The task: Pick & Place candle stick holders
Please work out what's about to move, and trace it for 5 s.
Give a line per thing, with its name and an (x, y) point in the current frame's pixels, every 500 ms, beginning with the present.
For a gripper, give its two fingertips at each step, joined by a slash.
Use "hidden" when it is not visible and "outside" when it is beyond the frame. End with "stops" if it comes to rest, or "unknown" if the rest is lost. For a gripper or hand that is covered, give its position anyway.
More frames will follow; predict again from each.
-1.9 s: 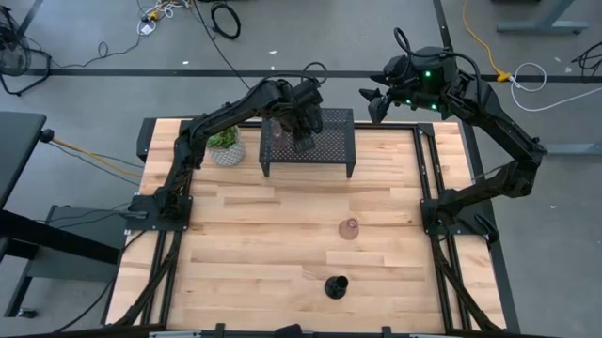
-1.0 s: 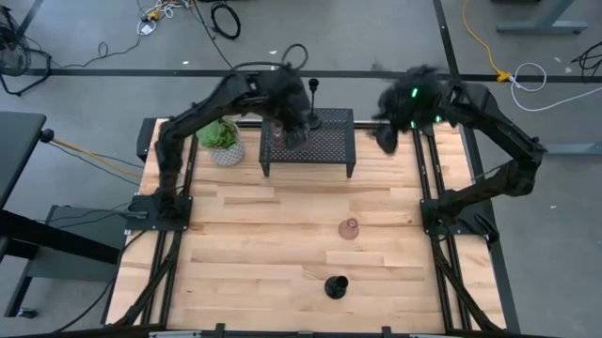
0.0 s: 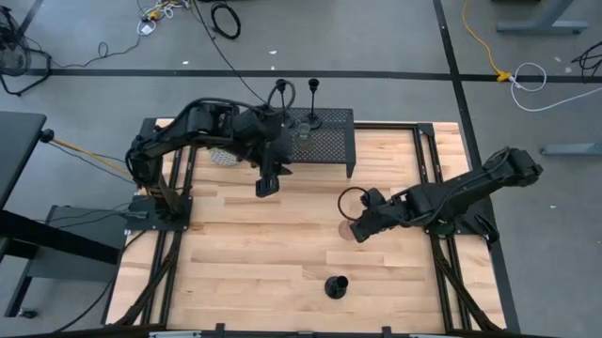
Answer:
pink glass candle holder: (349, 228) (349, 228) (349, 228) (349, 187) (348, 146) (337, 144) stops
robot's left gripper: (291, 164)/(291, 172) (291, 163)/(292, 171) (296, 161)/(296, 169) (296, 161)/(296, 169) (297, 160)/(298, 169) (300, 158)/(301, 167) stops
robot's right gripper: (353, 227)/(364, 220) (352, 226)/(364, 218) (352, 224)/(359, 219) (355, 211)/(355, 210) (358, 145)/(358, 144) (339, 137)/(340, 137) (337, 138)/(337, 137) (339, 135)/(341, 133) (340, 134)/(342, 132) (337, 132)/(344, 126) (338, 134)/(345, 128)

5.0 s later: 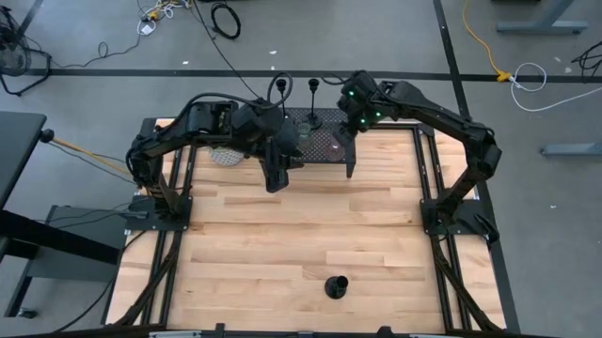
robot's left gripper: (302, 155)/(303, 164) (305, 154)/(306, 163) (305, 154)/(306, 163) (305, 154)/(306, 163) (304, 154)/(306, 162) (304, 151)/(305, 160) (304, 150)/(305, 160) (304, 151)/(305, 160) (304, 151)/(305, 160) (306, 147)/(308, 156) (306, 141)/(308, 150)
robot's right gripper: (338, 134)/(345, 128) (340, 145)/(346, 138) (339, 147)/(345, 140) (336, 143)/(343, 136) (335, 146)/(342, 139) (335, 140)/(342, 133) (350, 157)/(355, 149) (365, 222)/(368, 212) (371, 282)/(374, 271) (352, 301)/(353, 290) (335, 287)/(337, 277)

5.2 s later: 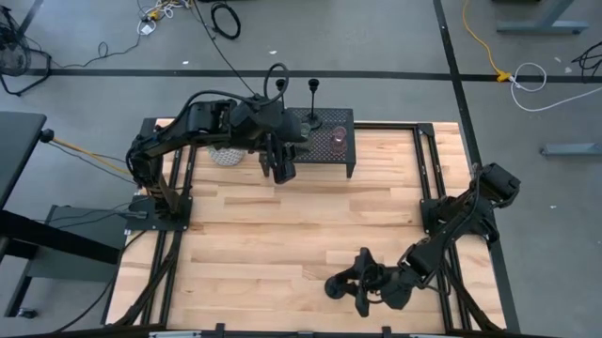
black metal candlestick holder: (337, 286) (351, 236) (365, 186) (374, 143) (361, 126) (348, 108) (339, 99) (337, 101) stops
robot's right gripper: (334, 286)/(335, 277) (331, 274)/(331, 273) (349, 217)/(349, 217) (384, 117)/(384, 117) (361, 83)/(361, 83) (344, 83)/(344, 83) (337, 86)/(337, 86) (334, 89)/(334, 89) (333, 92)/(334, 92) stops

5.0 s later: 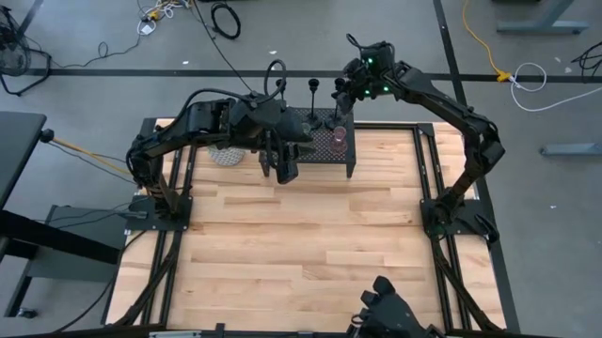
robot's left gripper: (312, 140)/(314, 149) (312, 140)/(314, 149) (285, 135)/(287, 145) (257, 160)/(258, 168) (249, 187)/(252, 193) (254, 184)/(256, 190) (255, 205)/(254, 211) (255, 203)/(254, 209) (252, 199)/(252, 206) (230, 189)/(227, 196) (211, 185)/(207, 193)
robot's right gripper: (331, 96)/(337, 89) (344, 95)/(351, 86) (369, 143)/(368, 127) (355, 189)/(352, 175) (351, 202)/(352, 192) (350, 204)/(353, 193) (354, 208)/(355, 196) (358, 229)/(356, 217) (361, 228)/(358, 216) (383, 212)/(375, 200) (423, 194)/(410, 182)

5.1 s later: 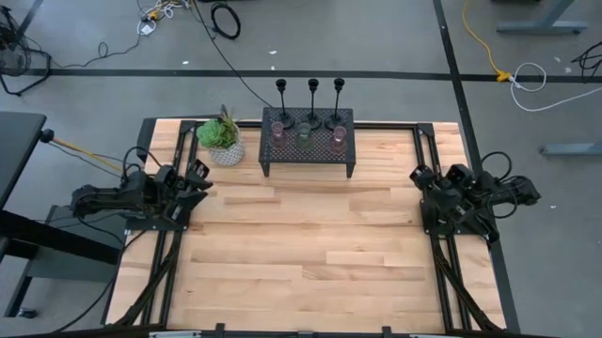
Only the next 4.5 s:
robot's left gripper: (211, 185)/(207, 193) (212, 186)/(207, 193) (215, 202)/(210, 210) (231, 219)/(227, 226) stops

